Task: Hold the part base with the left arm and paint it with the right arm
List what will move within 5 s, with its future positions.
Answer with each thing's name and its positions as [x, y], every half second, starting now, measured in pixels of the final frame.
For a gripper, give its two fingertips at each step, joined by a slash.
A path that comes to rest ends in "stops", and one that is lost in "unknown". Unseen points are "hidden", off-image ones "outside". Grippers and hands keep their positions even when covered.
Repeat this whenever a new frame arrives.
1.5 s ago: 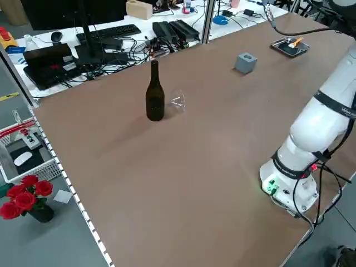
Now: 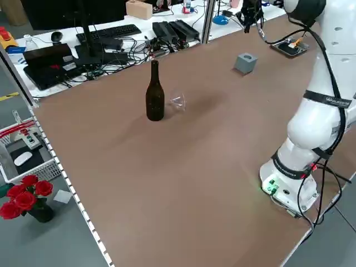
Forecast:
left gripper: [246, 32]/[244, 26] [247, 38]/[244, 31] [248, 43]/[245, 36] [246, 49]/[244, 42] [245, 53]/[244, 47] [244, 55]/[244, 49] [244, 57]/[245, 52] [244, 59]/[246, 53] stops
right gripper: outside outside outside outside [305, 37]/[301, 31] [303, 39]/[299, 33] [302, 41]/[298, 36] stops

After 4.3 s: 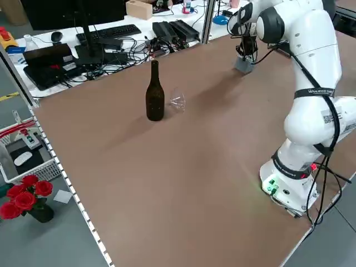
right gripper: [300, 42]/[298, 38] [300, 41]/[298, 38] [300, 41]/[298, 38] [297, 42]/[295, 39] [293, 43]/[291, 40] [293, 43]/[291, 40] [295, 43]/[294, 40] [297, 43]/[296, 40] stops

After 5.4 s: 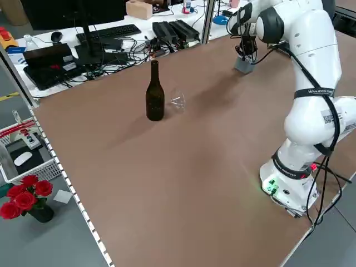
small paintbrush with orange handle: hidden hidden hidden hidden [256, 44] [256, 48] [256, 51] [257, 54] [259, 58] [260, 60] [260, 61]
right gripper: [299, 42]/[297, 39] [297, 39]/[295, 36] [290, 36]/[288, 33] [275, 37]/[274, 34] [261, 42]/[259, 39] [261, 45]/[259, 43] [261, 49]/[259, 46] [262, 52]/[261, 49] [264, 55]/[262, 52] [265, 57]/[264, 55] [265, 58]/[264, 55]

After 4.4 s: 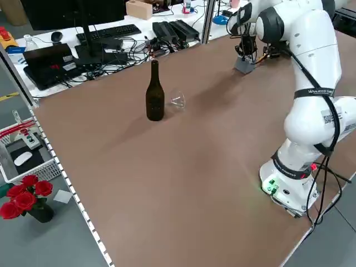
small paintbrush with orange handle: [260, 60] [260, 61] [259, 59] [257, 57] [256, 53] [256, 48] hidden hidden hidden hidden hidden
right gripper: [265, 57]/[264, 55] [265, 58]/[264, 55] [264, 56]/[262, 53] [262, 54]/[260, 51] [260, 50]/[258, 47] [261, 45]/[260, 43] [269, 41]/[268, 39] [277, 38]/[276, 35] [286, 35]/[284, 32] [296, 37]/[295, 34] [299, 40]/[297, 37]

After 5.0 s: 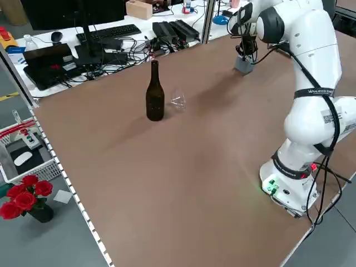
left gripper: [244, 60]/[246, 56] [244, 60]/[246, 56] [244, 60]/[246, 56] [244, 60]/[246, 56] [244, 60]/[246, 56] [244, 60]/[246, 56] [244, 60]/[246, 56] [244, 60]/[246, 56] [244, 60]/[246, 56] [244, 50]/[239, 47] [243, 37]/[230, 35]
right gripper: [299, 40]/[297, 37] [299, 41]/[297, 38] [299, 41]/[297, 38] [299, 42]/[296, 37] [300, 42]/[296, 36] [302, 40]/[297, 33] [305, 36]/[300, 29] [309, 31]/[304, 24] [313, 26]/[308, 19] outside outside

